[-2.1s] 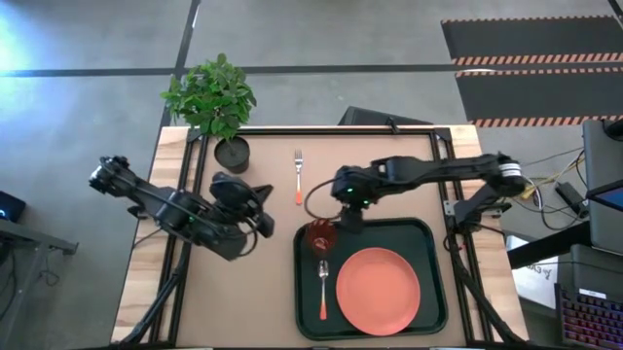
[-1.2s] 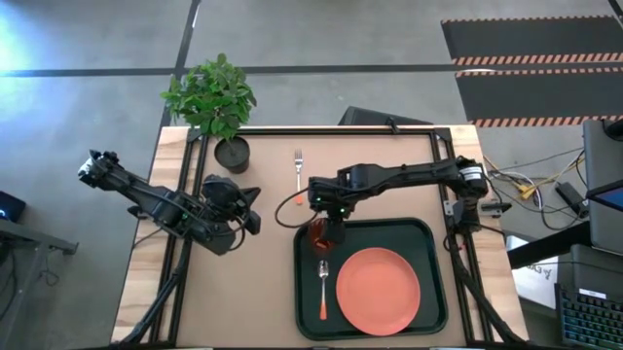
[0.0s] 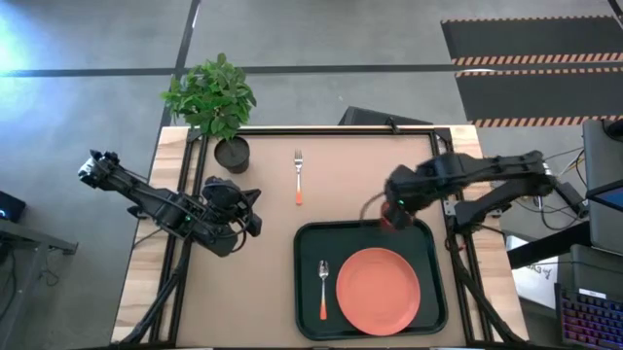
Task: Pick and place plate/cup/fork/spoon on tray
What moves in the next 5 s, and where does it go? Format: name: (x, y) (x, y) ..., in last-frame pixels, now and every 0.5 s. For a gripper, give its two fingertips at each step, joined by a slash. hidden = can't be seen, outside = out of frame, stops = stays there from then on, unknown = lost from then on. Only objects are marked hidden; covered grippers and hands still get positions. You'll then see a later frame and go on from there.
red translucent cup: (393, 215) (416, 227) stops
robot's left gripper: (259, 191)/(259, 191) (260, 191)/(260, 191) (260, 192)/(260, 192) (261, 192)/(261, 192) (260, 192)/(260, 192) (260, 192)/(260, 192) (260, 192)/(260, 192) (260, 192)/(260, 192) (261, 188)/(261, 188) (304, 216)/(304, 216) (302, 235)/(302, 235)
robot's right gripper: (401, 204)/(402, 204) (423, 218)/(423, 218) (423, 224)/(423, 224) (415, 221)/(419, 218) (422, 204)/(426, 201) (427, 216)/(431, 213) (439, 211)/(439, 211) (454, 232)/(454, 232) (442, 214)/(442, 214) (442, 171)/(442, 171) (442, 171)/(442, 171)

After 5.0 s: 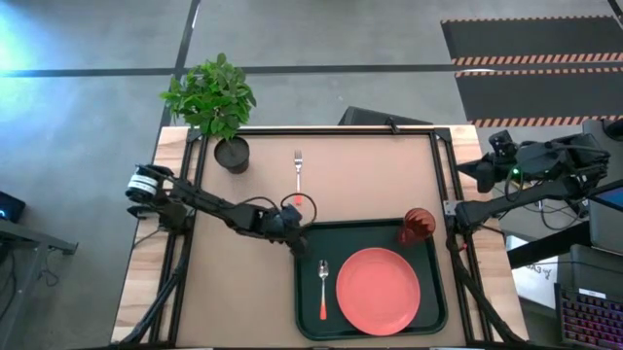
red translucent cup: (417, 227) (398, 219) (378, 210) (364, 205) stops
dark green tray: (370, 279) (352, 272) (335, 265) (326, 262) stops
pink plate: (378, 291) (361, 283) (343, 275) (333, 270) stops
spoon with orange handle: (323, 290) (307, 284) (291, 278) (280, 273) stops
robot's left gripper: (302, 235)/(302, 235) (294, 235)/(294, 235) (265, 224)/(265, 224) (271, 203)/(271, 203) (262, 189)/(262, 189) (259, 186)/(259, 186) (294, 174)/(299, 176) (304, 180)/(309, 182) (296, 178)/(301, 180) stops
robot's right gripper: (442, 171)/(442, 171) (442, 169)/(442, 169) (441, 169)/(441, 169) (432, 191)/(432, 191) (416, 234)/(416, 234) (411, 216)/(411, 216) (411, 185)/(411, 185) (412, 190)/(412, 190) (413, 199)/(413, 199) (414, 205)/(414, 205) (416, 206)/(416, 206)

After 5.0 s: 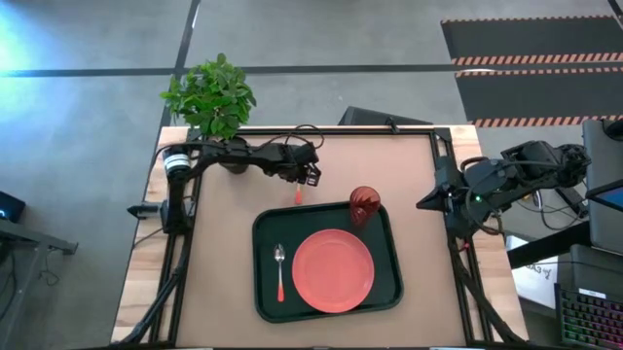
fork with orange handle: (299, 177) (301, 176) (301, 177) (301, 177) (301, 177) (301, 177) (301, 177) (301, 177) (303, 176) (305, 182) (287, 235)
robot's left gripper: (298, 174)/(303, 176) (305, 178)/(310, 179) (311, 167)/(315, 169) (297, 175)/(301, 176) (304, 178)/(308, 179) (302, 179)/(308, 180) (299, 179)/(304, 180) (299, 181)/(304, 182) (302, 180)/(303, 180) (306, 185)/(306, 185) (286, 239)/(286, 239)

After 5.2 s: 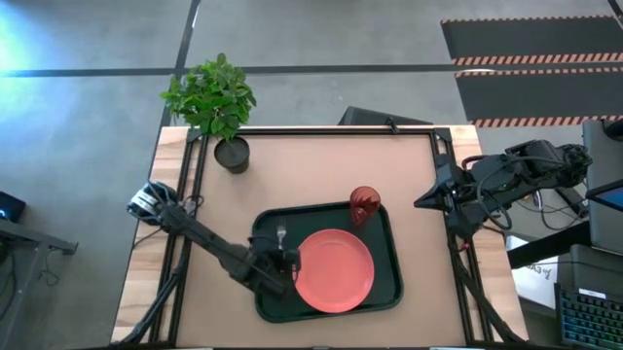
fork with orange handle: (279, 256) (276, 263) (272, 271) stops
robot's left gripper: (281, 255)/(281, 255) (268, 271)/(268, 271) (270, 275)/(270, 275) (269, 275)/(270, 275) (271, 278)/(271, 278) (271, 278)/(271, 278) (270, 278)/(272, 278) (278, 249)/(280, 249) (237, 230)/(239, 230) (228, 260)/(230, 261) (243, 258)/(243, 258)
robot's right gripper: (414, 205)/(414, 205) (412, 206)/(412, 205) (412, 205)/(412, 205) (411, 205)/(411, 205) (411, 205)/(411, 205) (411, 205)/(411, 205) (411, 205)/(411, 205) (409, 209)/(409, 209) (415, 234)/(415, 234) (404, 246)/(404, 246) (400, 239)/(400, 239)

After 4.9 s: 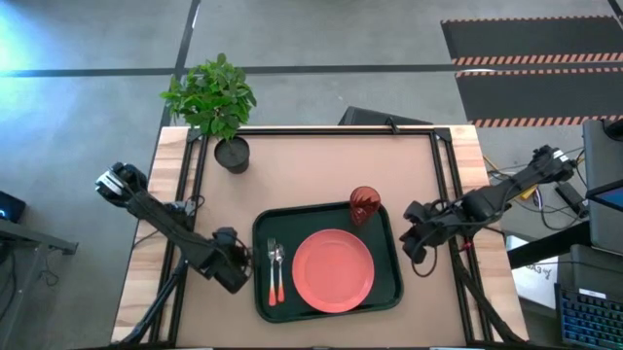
red translucent cup: (364, 205) (364, 205) (372, 204) stops
spoon with orange handle: (280, 273) (280, 273) (285, 267) stops
fork with orange handle: (272, 272) (272, 272) (276, 266) stops
robot's left gripper: (244, 258)/(244, 258) (247, 260)/(247, 260) (258, 241)/(258, 241) (266, 228)/(266, 228) (262, 232)/(262, 232) (260, 234)/(260, 234) (259, 234)/(259, 234) (259, 234)/(259, 234) (260, 234)/(260, 234) (261, 230)/(261, 230) (253, 230)/(253, 230)
robot's right gripper: (400, 240)/(400, 240) (396, 227)/(396, 227) (395, 219)/(395, 219) (397, 220)/(397, 219) (428, 228)/(428, 228) (418, 242)/(418, 242) (407, 237)/(407, 237) (410, 235)/(410, 235) (405, 240)/(405, 240) (404, 236)/(404, 236) (400, 231)/(400, 231)

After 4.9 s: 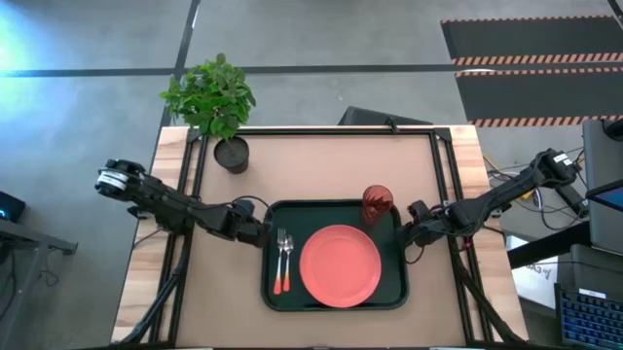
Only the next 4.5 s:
red translucent cup: (377, 204) (372, 203) (366, 202) (366, 202) (367, 202) (368, 202) (368, 202) (367, 202) (364, 200) (360, 198)
dark green tray: (334, 256) (331, 256) (327, 256) (327, 256) (327, 255) (328, 255) (328, 255) (327, 254) (324, 252) (321, 250)
pink plate: (340, 266) (337, 265) (332, 265) (332, 265) (332, 265) (333, 265) (333, 265) (332, 264) (329, 262) (325, 260)
spoon with orange handle: (287, 262) (284, 263) (279, 264) (279, 264) (280, 264) (280, 262) (280, 262) (279, 262) (276, 260) (274, 258)
fork with orange handle: (279, 262) (275, 262) (272, 263) (272, 263) (272, 263) (273, 262) (273, 262) (271, 261) (269, 259) (266, 257)
robot's left gripper: (259, 228)/(259, 228) (243, 233)/(243, 233) (238, 244)/(238, 244) (248, 248)/(248, 248) (255, 236)/(255, 236) (257, 230)/(257, 230) (256, 232)/(256, 232) (251, 230)/(251, 230) stops
robot's right gripper: (401, 231)/(401, 231) (397, 231)/(397, 231) (393, 228)/(393, 228) (390, 222)/(390, 222) (394, 212)/(394, 212) (393, 214)/(393, 214) (396, 271)/(396, 271) (391, 319)/(391, 319) (377, 318)/(377, 318) (371, 318)/(371, 318)

